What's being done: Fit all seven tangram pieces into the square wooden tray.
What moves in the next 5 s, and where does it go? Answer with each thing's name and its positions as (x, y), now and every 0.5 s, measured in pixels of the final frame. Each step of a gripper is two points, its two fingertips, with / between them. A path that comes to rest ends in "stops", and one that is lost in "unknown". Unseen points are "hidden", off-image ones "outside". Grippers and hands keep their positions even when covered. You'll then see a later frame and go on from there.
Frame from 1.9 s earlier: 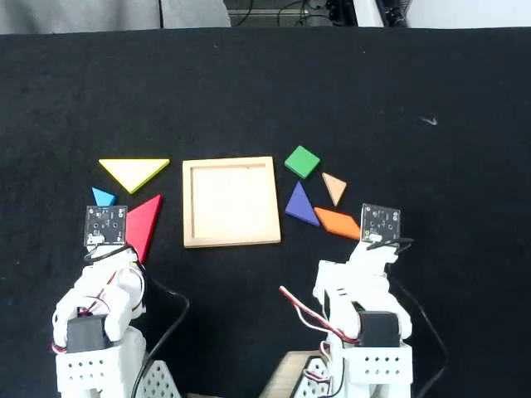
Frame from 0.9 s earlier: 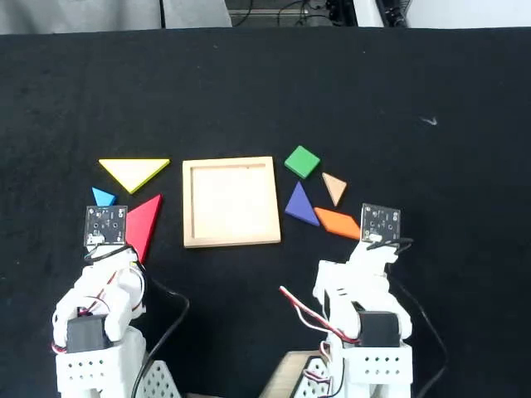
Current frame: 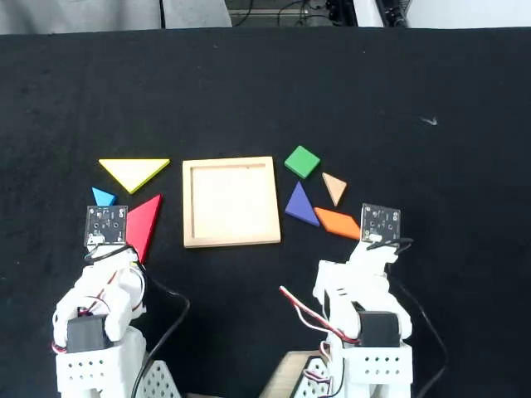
left gripper: (116, 274)/(123, 272) (121, 274)/(128, 272) (111, 255)/(125, 251) (60, 208)/(85, 205) (45, 182)/(73, 179) (80, 191)/(82, 186) (125, 209)/(95, 202) (150, 229)/(105, 219) (152, 231)/(106, 220) (148, 231)/(103, 219) (149, 236)/(111, 226)
right gripper: (353, 267)/(363, 269) (352, 267)/(362, 269) (351, 259)/(362, 261) (346, 202)/(364, 201) (350, 185)/(374, 182) (346, 190)/(371, 186) (340, 198)/(365, 193) (320, 204)/(346, 199) (309, 205)/(335, 200) stops

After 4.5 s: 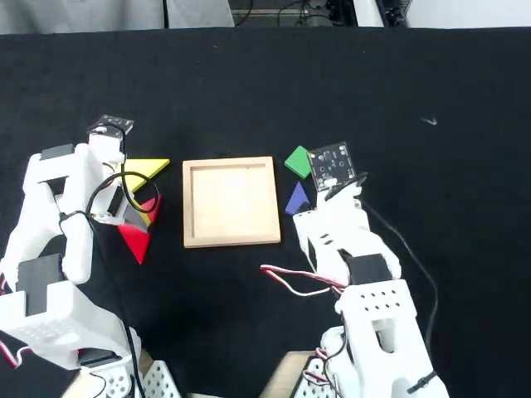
left gripper: (148, 231)/(103, 219) (149, 236)/(111, 226) (153, 233)/(111, 220) (149, 231)/(111, 218) (150, 230)/(114, 217) (150, 228)/(111, 213) (144, 229)/(106, 214) (145, 232)/(111, 218) (147, 231)/(117, 218) (152, 229)/(127, 219) (143, 225)/(125, 218)

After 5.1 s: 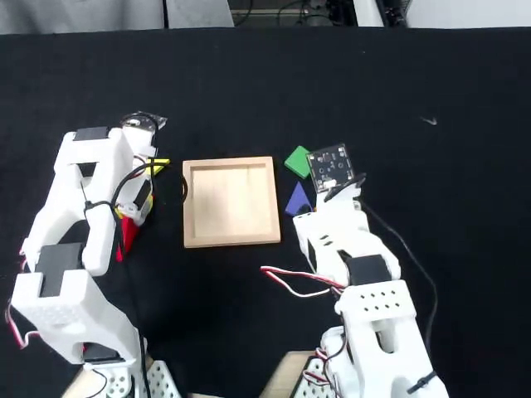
large red triangle: (131, 224) (167, 197) (190, 198) (199, 200) (188, 203) (186, 204) (190, 204) (207, 203) (203, 204) (199, 205) (197, 206)
left gripper: (140, 225)/(124, 217) (178, 187)/(163, 187) (200, 193)/(184, 191) (209, 196)/(193, 195) (197, 197)/(181, 197) (198, 198)/(176, 199) (207, 189)/(178, 189) (222, 190)/(193, 188) (227, 193)/(198, 189) (231, 195)/(203, 191) (177, 180)/(150, 168)
right gripper: (305, 206)/(333, 201) (305, 206)/(333, 201) (315, 197)/(341, 194) (320, 192)/(346, 191) stops

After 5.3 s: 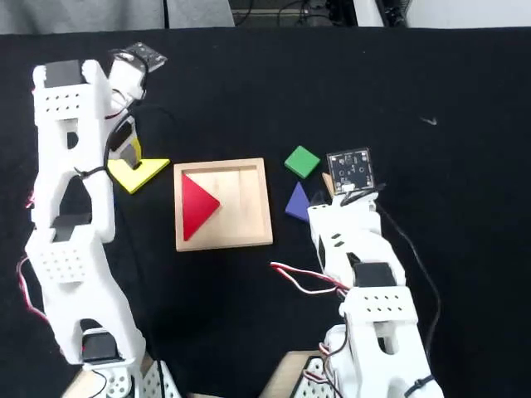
large yellow triangle: (134, 172) (134, 172) (136, 167) (139, 160) (139, 159) (140, 153) (151, 118) (197, 163) (236, 225) (229, 230) (229, 232)
left gripper: (135, 167)/(109, 151) (133, 187)/(115, 152) (135, 194)/(122, 152) (139, 195)/(129, 152) (133, 182)/(127, 152) (129, 167)/(127, 151) (141, 138)/(138, 120) (184, 177)/(183, 162) (220, 230)/(222, 219) (217, 236)/(218, 225) (217, 237)/(218, 225)
right gripper: (320, 192)/(346, 191) (320, 192)/(346, 191) (320, 192)/(346, 191) (320, 192)/(346, 191) (320, 192)/(346, 191) (318, 192)/(344, 191) (328, 191)/(354, 190) (349, 190)/(374, 191) (367, 187)/(391, 190) (369, 183)/(394, 187) (369, 183)/(394, 187)

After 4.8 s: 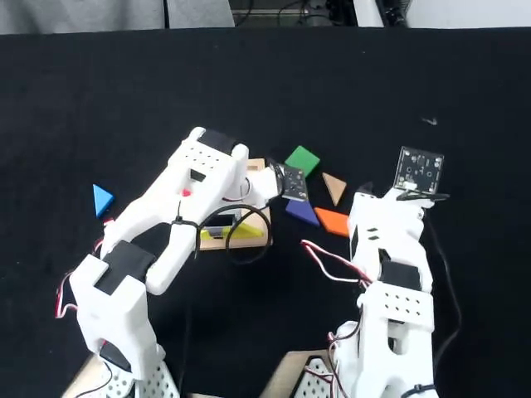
left gripper: (217, 237)/(218, 226) (217, 238)/(218, 225) (206, 244)/(205, 211) (203, 209)/(196, 187) (208, 196)/(199, 181) (212, 206)/(203, 193) (207, 193)/(199, 181) (118, 141)/(129, 133) (91, 224)/(97, 218) (105, 236)/(111, 229) (111, 241)/(117, 233)
right gripper: (369, 183)/(394, 187) (369, 183)/(394, 187) (367, 183)/(392, 187) (367, 183)/(392, 187) (367, 183)/(392, 187) (367, 183)/(392, 187) (367, 183)/(392, 187) (363, 183)/(387, 187) (365, 203)/(390, 205) (356, 237)/(378, 223) (348, 246)/(371, 225)

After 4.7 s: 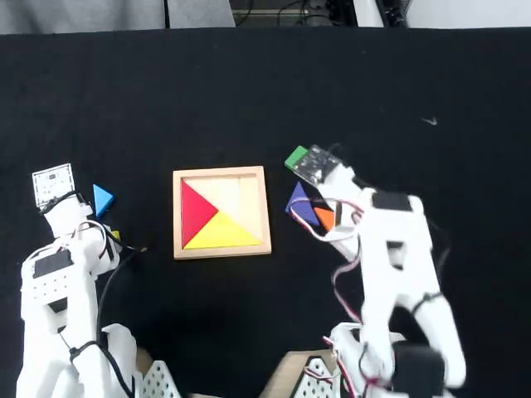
orange parallelogram: (339, 224) (344, 224) (348, 225) (357, 226) (365, 227) (364, 227) (364, 227) (365, 228) (367, 229) (365, 228) (361, 227)
right gripper: (352, 250)/(373, 230) (345, 243)/(370, 221) (339, 235)/(368, 213) (348, 231)/(379, 213) (355, 229)/(387, 213) (353, 234)/(383, 216) (353, 234)/(382, 216) (355, 232)/(383, 215) (358, 230)/(384, 215) (356, 231)/(379, 217) (353, 233)/(372, 220)

